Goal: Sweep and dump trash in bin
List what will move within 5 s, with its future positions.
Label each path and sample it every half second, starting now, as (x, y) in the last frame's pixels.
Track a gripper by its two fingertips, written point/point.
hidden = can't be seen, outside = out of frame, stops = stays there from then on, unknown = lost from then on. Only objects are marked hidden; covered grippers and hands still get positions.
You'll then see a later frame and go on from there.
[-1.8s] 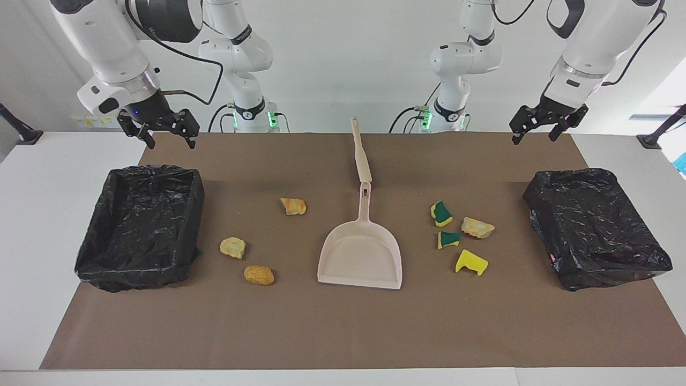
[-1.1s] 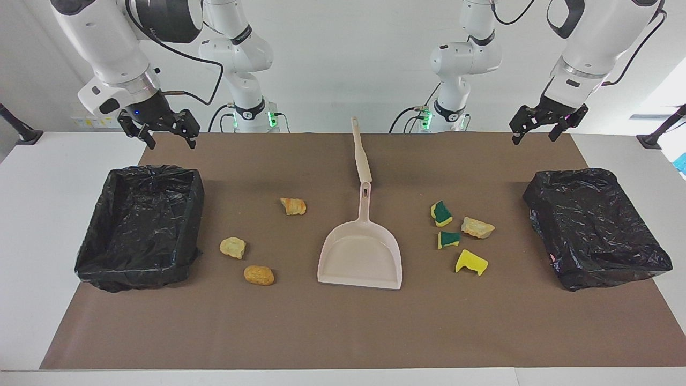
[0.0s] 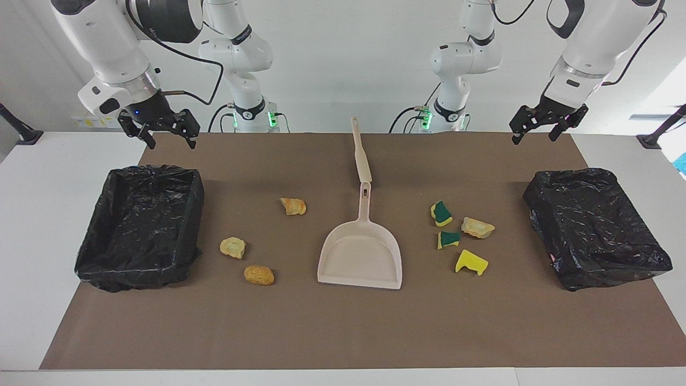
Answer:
robot's right gripper: (155, 146)/(192, 146) (155, 146)/(192, 146) (155, 146)/(192, 146) (155, 146)/(192, 146) (160, 146)/(197, 146) (184, 148)/(222, 147) (232, 171)/(268, 172) (257, 185)/(291, 184) (248, 175)/(282, 174) (252, 174)/(286, 173) (294, 183)/(326, 184)

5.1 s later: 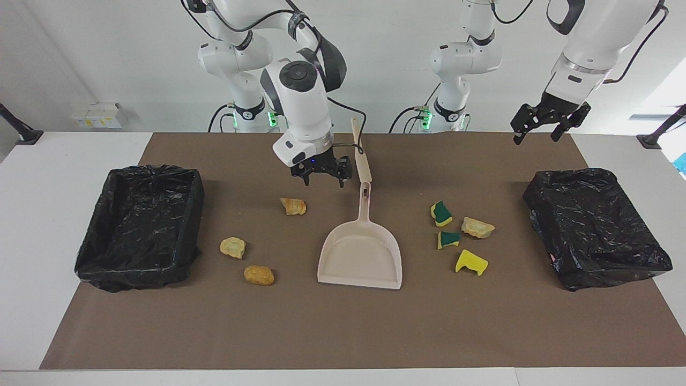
beige dustpan: (360, 249) (360, 249) (360, 249) (360, 249) (356, 252) (317, 258) (299, 256) (294, 244) (306, 223) (309, 225) (312, 224)
beige hand brush with black bristles: (361, 159) (361, 159) hidden hidden hidden (361, 159) (361, 159) (361, 159) (361, 159) (361, 159) (391, 164)
robot's left gripper: (518, 141)/(553, 138) (516, 141)/(550, 138) (500, 149)/(533, 148) (485, 149)/(519, 149) (462, 139)/(494, 140) (427, 128)/(456, 127) (360, 124)/(387, 122) (341, 143)/(365, 140) (341, 138)/(365, 135) (350, 140)/(359, 139) (375, 140)/(381, 138)
robot's right gripper: (308, 184)/(339, 186) (342, 196)/(372, 198) (351, 210)/(377, 211) (354, 210)/(372, 211) (352, 211)/(362, 211) (297, 215)/(308, 213) (266, 217)/(276, 211) (251, 214)/(257, 205) (264, 214)/(267, 205) stops

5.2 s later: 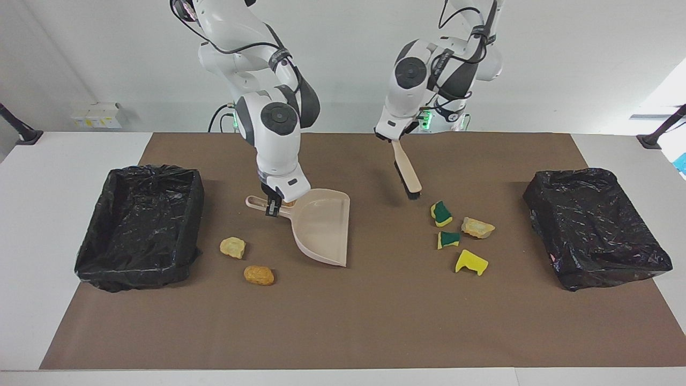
beige dustpan: (314, 223) (334, 219) stops
beige hand brush with black bristles: (404, 166) (489, 182) (503, 189) (501, 220) (447, 207) (402, 191) (413, 188) (433, 191) (515, 253) (504, 256) (462, 248)
green and yellow sponge piece: (442, 213) (442, 213) (442, 213) (442, 213) (420, 208) (386, 200) stops
green and yellow sponge piece: (448, 239) (448, 239) (448, 239) (448, 239) (418, 247) (411, 250) (411, 250) (411, 250) (411, 250) (411, 250) (404, 247)
yellow notched sponge piece: (472, 262) (472, 262) (472, 262) (472, 262) (472, 262) (472, 262) (472, 262) (472, 262) (495, 275) (487, 269) (447, 260)
tan bread piece: (478, 227) (478, 227) (478, 227) (476, 226) (431, 228) (393, 228) (388, 228) stops
robot's left gripper: (394, 141)/(401, 139) (483, 156)/(491, 156) (499, 179)/(507, 179) (492, 193)/(500, 194) (441, 181)/(448, 182) (392, 166)/(399, 166) (419, 164)/(427, 164) (477, 195)/(485, 196) (506, 225)/(515, 226) (489, 229)/(497, 230) (431, 212)/(439, 214)
robot's right gripper: (277, 216)/(280, 207) (297, 212)/(298, 204) (298, 215)/(299, 207) stops

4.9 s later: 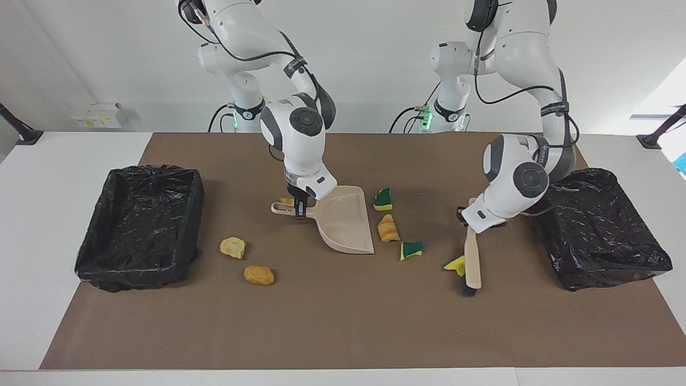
beige hand brush with black bristles: (472, 253) (398, 217) (382, 199) (411, 178) (398, 166) (393, 177) (390, 194) (394, 199) (383, 178) (391, 172) (390, 176)
green and yellow sponge piece: (383, 199) (383, 199) (371, 192) (374, 192) (373, 192) (370, 194) (369, 199) (369, 199) (368, 197) (372, 195) (371, 201)
green and yellow sponge piece: (411, 250) (363, 225) (347, 219) (356, 224) (355, 224) (351, 222) stops
yellow notched sponge piece: (457, 265) (382, 226) (366, 210) (392, 198) (388, 189) (382, 197) (377, 220) (381, 225) (372, 199) (378, 194) (379, 197)
tan bread piece: (388, 228) (376, 216) (357, 200) (355, 205) (354, 205) (349, 203) (343, 202) stops
robot's left gripper: (438, 215)/(446, 217) (399, 189)/(406, 191) (381, 174)/(388, 177) (406, 151)/(413, 151) (386, 139)/(392, 138) (372, 156)/(378, 154) (365, 176)/(371, 174) (371, 175)/(377, 173) (371, 149)/(377, 148) (379, 145)/(385, 143) (370, 153)/(376, 151)

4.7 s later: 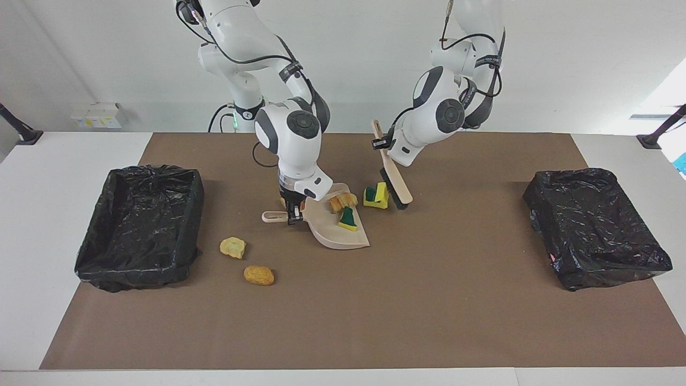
beige dustpan: (329, 217) (330, 217) (332, 216) (337, 216) (338, 216) (331, 218) (316, 219) (253, 224) (193, 217) (149, 209) (113, 200)
beige hand brush with black bristles: (392, 172) (388, 180) (382, 188) (371, 189) (379, 176) (416, 173) (461, 178) (462, 171) (409, 154) (384, 159) (366, 165)
green and yellow sponge piece: (372, 196) (370, 204) (368, 212) (358, 213) (355, 214) (348, 215) (336, 216) (275, 222) (213, 216) (170, 209) (136, 203)
green and yellow sponge piece: (347, 219) (348, 219) (350, 218) (351, 218) (350, 224) (342, 228) (329, 229) (263, 236) (199, 228) (155, 220) (120, 213)
yellow notched sponge piece: (379, 195) (379, 198) (377, 204) (364, 214) (361, 214) (355, 214) (344, 215) (283, 222) (223, 216) (181, 210) (147, 205)
tan bread piece: (343, 202) (344, 202) (345, 201) (347, 199) (347, 198) (341, 198) (330, 197) (275, 203) (217, 196) (178, 189) (147, 182)
robot's left gripper: (376, 148)/(383, 146) (369, 156)/(375, 154) (363, 169)/(369, 167) (354, 161)/(361, 161) (378, 145)/(385, 145) (395, 147)/(402, 148) (447, 150)/(456, 151) (450, 143)/(459, 143) (391, 130)/(399, 129) (353, 143)/(360, 142) (357, 144)/(364, 144)
robot's right gripper: (291, 224)/(289, 216) (291, 224)/(289, 216) (294, 225)/(292, 216) (300, 222)/(299, 214) (299, 222)/(299, 214) (294, 223)/(294, 215) (272, 224)/(273, 215) (207, 224)/(210, 215) (135, 217)/(139, 208) (79, 200)/(83, 191) (51, 191)/(55, 181)

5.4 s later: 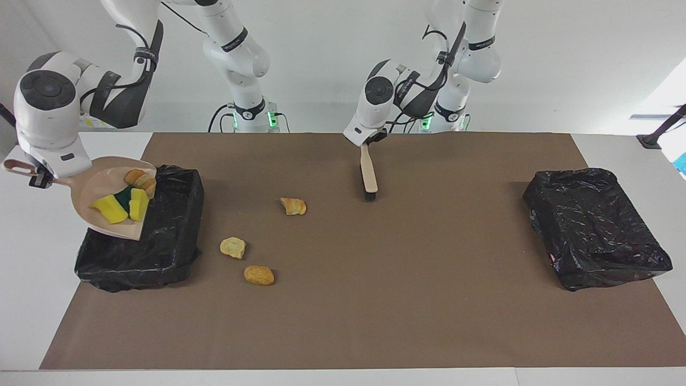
beige dustpan: (104, 194) (99, 187) (89, 186) (91, 184) (123, 188) (164, 203) (223, 224) (290, 230) (349, 247) (377, 263) (377, 265)
green and yellow sponge piece: (129, 199) (125, 193) (139, 203) (137, 214) stops
green and yellow sponge piece: (110, 209) (108, 203) (133, 208) (155, 209) (155, 209) hidden (155, 209) stops
yellow notched sponge piece: (138, 204) (136, 199) (143, 217) (146, 229) stops
tan bread piece: (140, 180) (174, 204) (174, 204) (175, 204) (175, 204) hidden (175, 204) stops
robot's left gripper: (358, 145)/(365, 145) (356, 149)/(373, 148) (375, 159)/(402, 155) (422, 167)/(450, 167) (469, 171)/(500, 176) (501, 149)/(535, 155) (521, 130)/(559, 134) (525, 128)/(564, 130) stops
robot's right gripper: (46, 181)/(51, 171) (40, 174)/(44, 163) (31, 169)/(34, 158) (39, 162)/(43, 152) (88, 174)/(93, 164) (130, 183)/(139, 175) (195, 181)/(207, 176) (282, 179)/(292, 177) (346, 204)/(356, 204) (370, 224)/(382, 224) (351, 212)/(382, 213)

